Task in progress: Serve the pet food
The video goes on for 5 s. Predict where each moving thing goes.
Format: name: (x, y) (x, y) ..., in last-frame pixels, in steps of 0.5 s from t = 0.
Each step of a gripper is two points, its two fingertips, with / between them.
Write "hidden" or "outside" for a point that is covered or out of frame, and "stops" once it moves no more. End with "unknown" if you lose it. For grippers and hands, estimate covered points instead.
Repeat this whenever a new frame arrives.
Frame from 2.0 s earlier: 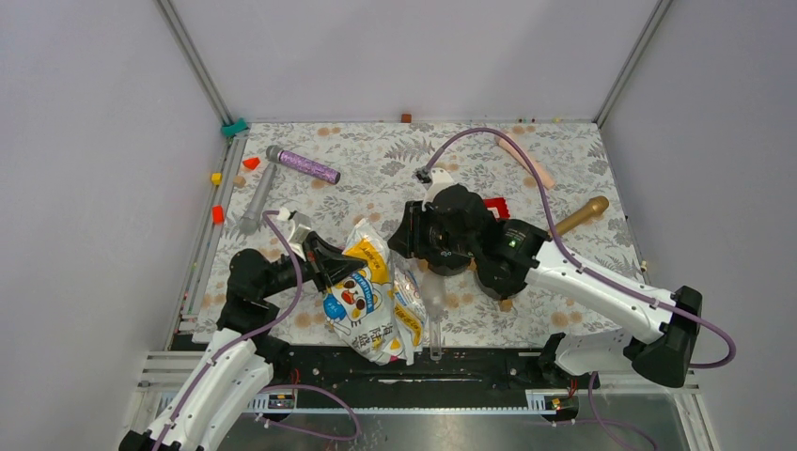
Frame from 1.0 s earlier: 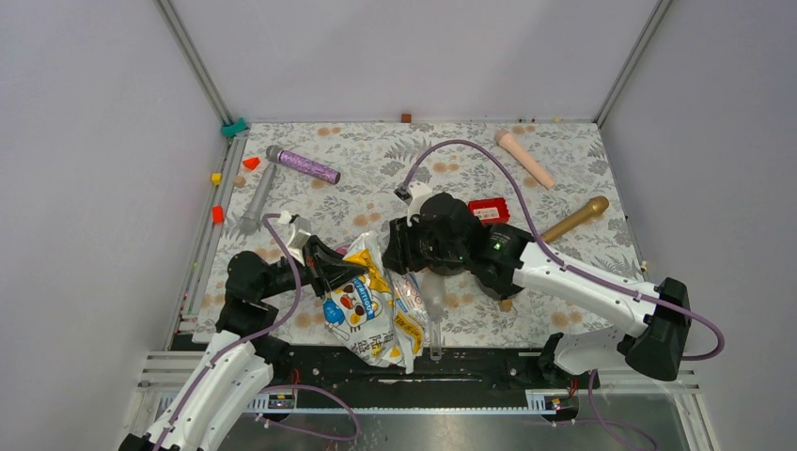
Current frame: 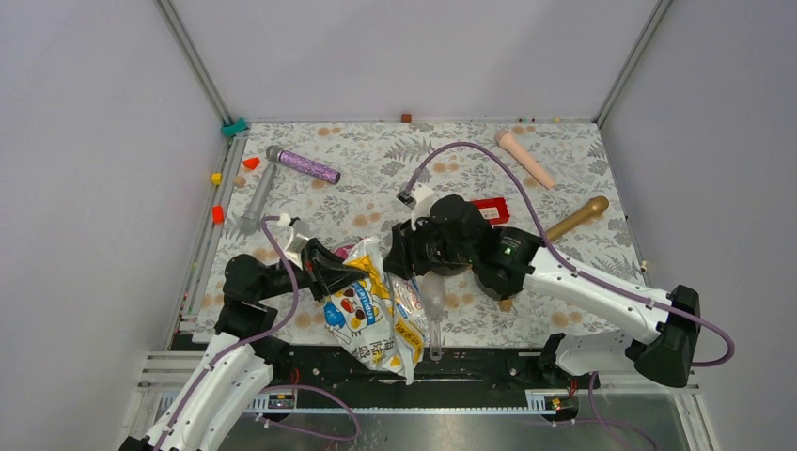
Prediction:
robot's right gripper: (381, 268)/(391, 260) (378, 271)/(387, 262) (381, 270)/(391, 260) (393, 263)/(406, 252) (397, 257)/(411, 250) (397, 257)/(410, 251) (391, 260)/(404, 254) (395, 258)/(408, 254) (386, 253)/(398, 249) (388, 251)/(400, 247) (391, 263)/(403, 257)

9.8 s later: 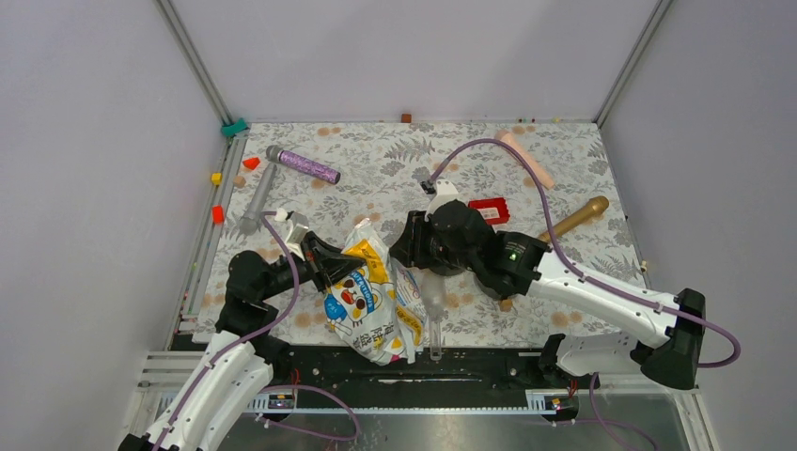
robot's right gripper: (390, 250)/(399, 248) (386, 248)/(394, 247) (382, 244)/(390, 244) (385, 257)/(393, 255) (386, 268)/(393, 264) (391, 287)/(397, 282) (401, 268)/(409, 263) (394, 269)/(402, 264) (389, 260)/(398, 257) (389, 263)/(389, 263) (385, 275)/(385, 275)

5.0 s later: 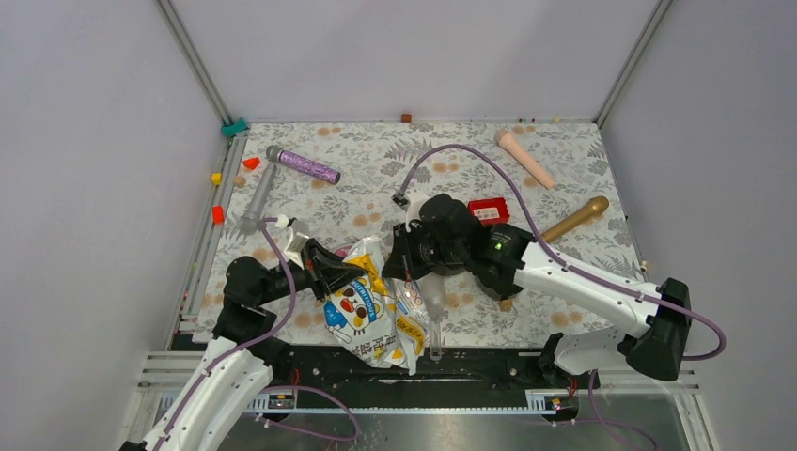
robot's left gripper: (367, 267)/(367, 268) (365, 262)/(366, 262) (366, 262)/(366, 263) (369, 264)/(369, 265) (371, 264)/(372, 265) (372, 264)/(372, 265) (372, 264)/(372, 265) (372, 262)/(372, 263) (372, 264)/(372, 265) (374, 265)/(374, 266) (381, 255)/(381, 255)
robot's right gripper: (385, 275)/(385, 275) (416, 268)/(416, 268) (423, 266)/(439, 256) (397, 288)/(410, 278) (403, 267)/(416, 260) (398, 271)/(408, 266) (401, 269)/(410, 266) (403, 260)/(411, 258) (402, 261)/(412, 259) (386, 263)/(398, 257) (387, 257)/(387, 257)

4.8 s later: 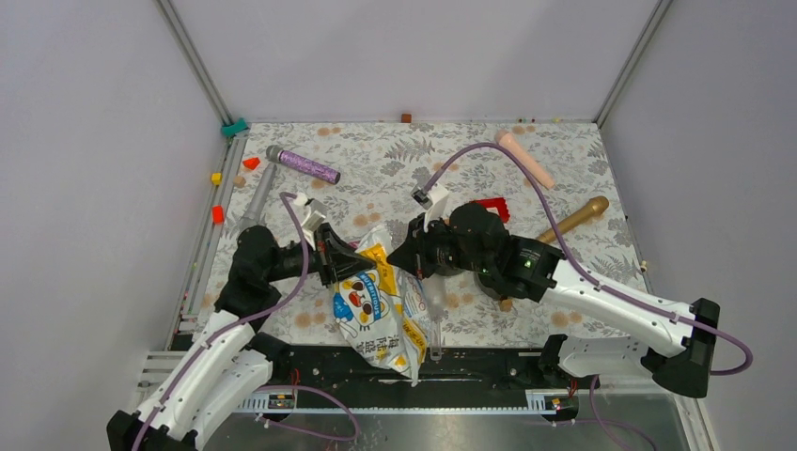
robot's left gripper: (376, 259)/(376, 260) (387, 244)/(387, 245) stops
robot's right gripper: (388, 259)/(388, 259) (383, 250)/(383, 250) (381, 258)/(406, 219) (400, 233)/(431, 209) (402, 230)/(430, 213) (399, 222)/(427, 206) (399, 219)/(427, 205) (399, 214)/(428, 200) (398, 218)/(426, 204) (397, 222)/(424, 209) (395, 233)/(420, 220)

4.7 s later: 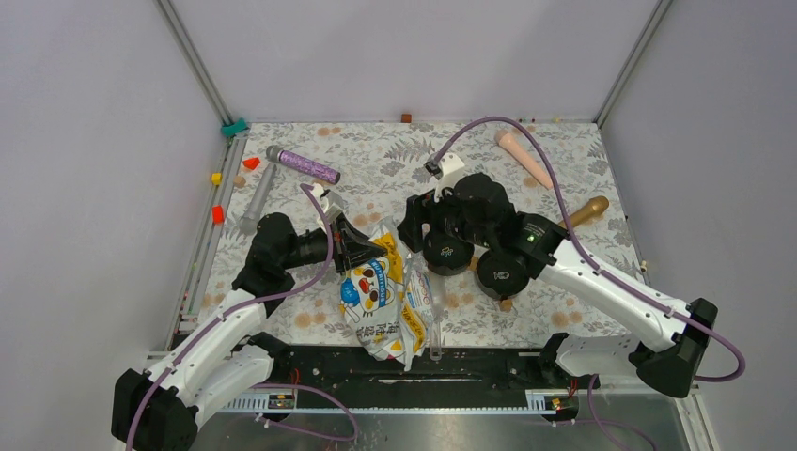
robot's right gripper: (395, 231)/(421, 218) (402, 227)/(427, 214) (397, 222)/(423, 209) (395, 224)/(420, 211) (392, 220)/(417, 207) (390, 221)/(414, 207) (392, 229)/(413, 215) (394, 231)/(411, 220) (396, 250)/(412, 237) (390, 244)/(407, 233) (391, 251)/(408, 241)

